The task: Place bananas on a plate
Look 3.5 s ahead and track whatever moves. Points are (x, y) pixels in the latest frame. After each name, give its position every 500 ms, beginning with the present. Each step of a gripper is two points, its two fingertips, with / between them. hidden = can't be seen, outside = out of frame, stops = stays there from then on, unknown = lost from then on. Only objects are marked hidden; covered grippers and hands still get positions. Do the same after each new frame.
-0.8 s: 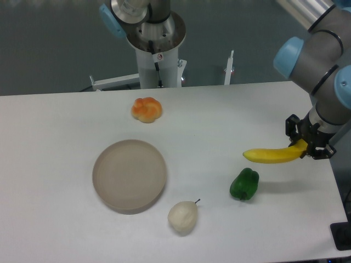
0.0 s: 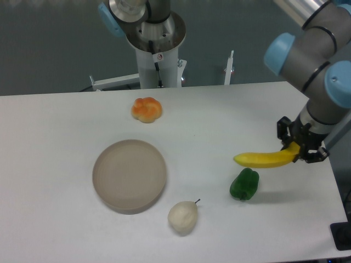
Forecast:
yellow banana: (267, 158) (202, 158) (137, 159) (125, 167) (127, 172) (128, 176) stops
black robot gripper: (284, 149)/(295, 161) (220, 150)/(230, 161) (155, 151)/(165, 161) (139, 160)/(151, 170) (137, 165)/(155, 180) (136, 171)/(159, 190) (181, 169)/(212, 188) (234, 167)/(267, 184)

